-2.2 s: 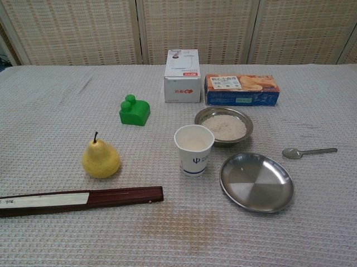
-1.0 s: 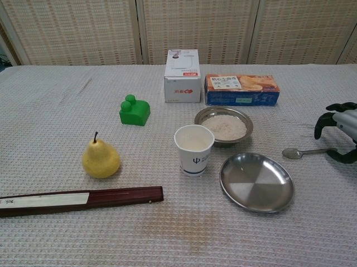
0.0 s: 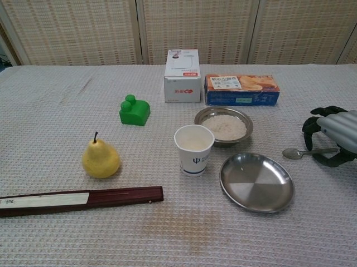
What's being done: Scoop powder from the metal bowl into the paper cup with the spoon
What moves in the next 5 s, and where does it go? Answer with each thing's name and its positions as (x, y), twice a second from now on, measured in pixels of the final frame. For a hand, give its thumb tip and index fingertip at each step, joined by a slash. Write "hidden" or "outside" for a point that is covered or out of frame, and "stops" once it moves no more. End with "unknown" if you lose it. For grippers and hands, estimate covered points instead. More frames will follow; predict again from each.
clear plastic spoon: (309, 152) (311, 154) (309, 154) (308, 153) (307, 141) (293, 104) (255, 97) (236, 107) (231, 113) (227, 118) (233, 120)
five-fingered robot hand: (313, 155)/(310, 149) (312, 156)/(310, 151) (311, 156)/(310, 150) (310, 156)/(308, 150) (310, 144)/(307, 137) (297, 106)/(295, 99) (263, 96)/(259, 90) (243, 105)/(239, 99) (238, 111)/(233, 105) (234, 119)/(229, 112) (241, 121)/(237, 115)

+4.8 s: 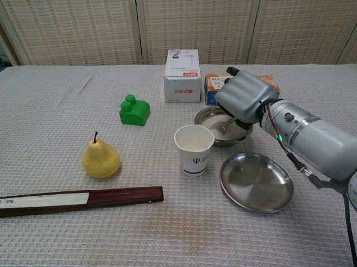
clear plastic spoon: (230, 121) (238, 119) (238, 119) (211, 109) (204, 120) (203, 120) (201, 116) (199, 112) (211, 108) (255, 102) (258, 151)
five-fingered robot hand: (237, 121)/(232, 115) (247, 120)/(244, 114) (244, 121)/(243, 115) (219, 111)/(217, 105) (214, 120)/(211, 113) (212, 118)/(207, 111) (209, 115)/(202, 109) (206, 114)/(197, 109) (220, 108)/(213, 101) (260, 105)/(258, 97) (262, 154)/(260, 147)

